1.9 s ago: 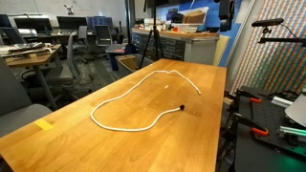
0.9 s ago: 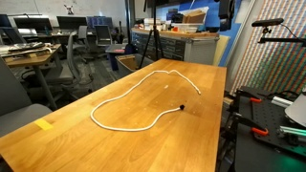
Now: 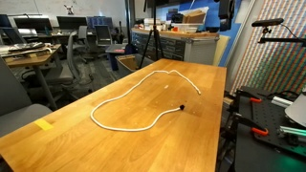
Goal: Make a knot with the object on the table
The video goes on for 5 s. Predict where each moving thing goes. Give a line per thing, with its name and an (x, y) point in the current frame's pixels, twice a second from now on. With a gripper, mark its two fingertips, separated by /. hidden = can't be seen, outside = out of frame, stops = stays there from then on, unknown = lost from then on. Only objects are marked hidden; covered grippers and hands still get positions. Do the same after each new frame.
gripper: (227, 30)/(223, 31) (223, 34)/(220, 36) (208, 51)/(205, 56) (205, 50)/(207, 54) (199, 47)/(206, 54) (197, 62)/(206, 70) (189, 84)/(199, 95) (179, 90)/(187, 103) (176, 92)/(183, 104) (174, 95)/(182, 108) (154, 89)/(166, 103)

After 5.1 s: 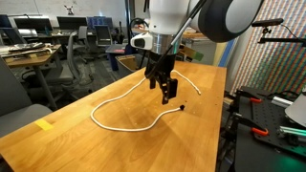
white rope: (141, 102) (141, 102) (141, 101) (141, 100) (150, 88) (168, 79) (167, 82) stops
gripper: (152, 89)/(164, 103) (152, 105)/(162, 120) (151, 111)/(156, 120) (154, 111)/(154, 111) (166, 74)/(166, 74) (195, 52)/(195, 52) (198, 64)/(199, 70) (205, 80)/(206, 91) (205, 66)/(200, 72) (210, 59)/(202, 64) (209, 69)/(197, 73)

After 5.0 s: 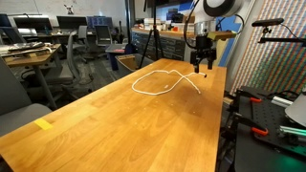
gripper: (209, 69)/(197, 73) (202, 70)/(190, 73) (208, 84)/(195, 89) (212, 92)/(202, 95) (204, 95)/(203, 95) (197, 92)/(196, 92) (176, 81)/(175, 82) (184, 78)/(178, 82) (208, 56)/(196, 61) (204, 65)/(189, 69) (212, 82)/(194, 84)

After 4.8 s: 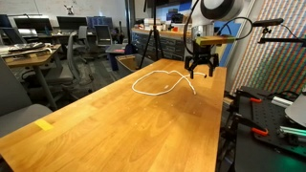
white rope: (167, 82) (167, 82) (167, 82) (167, 82) (166, 82) (164, 83) (160, 83) (151, 103) (148, 111) stops
gripper: (210, 76)/(193, 79) (210, 89)/(195, 89) (207, 90)/(190, 90) (198, 93)/(188, 93) (191, 94)/(189, 94) (173, 78)/(171, 78) (150, 61)/(147, 61) (140, 68)/(138, 69) (157, 82)/(152, 85) (179, 58)/(175, 66) (179, 47)/(177, 54)

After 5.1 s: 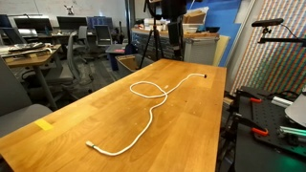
white rope: (148, 111) (148, 111) (148, 111) (148, 111) (148, 111) (148, 111) (148, 111) (148, 111) (147, 112) (148, 109) (156, 99)
gripper: (180, 48)/(178, 56) (170, 59)/(168, 67) (154, 55)/(152, 67) (147, 68)/(153, 87) (150, 79)/(157, 99) (147, 111)/(146, 136) (128, 123)/(117, 148) (106, 137)/(92, 165) (102, 151)/(97, 161) (101, 151)/(100, 152) (122, 105)/(122, 105)

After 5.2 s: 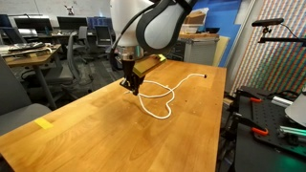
gripper: (136, 94)/(136, 94) (156, 91)/(156, 91) (162, 90)/(157, 93) (164, 93)/(154, 99) (157, 96)/(155, 97) (153, 90)/(153, 90) (152, 84)/(152, 84) (146, 83)/(146, 83) (150, 85)/(143, 86) (159, 79)/(146, 82) (162, 75)/(150, 76)

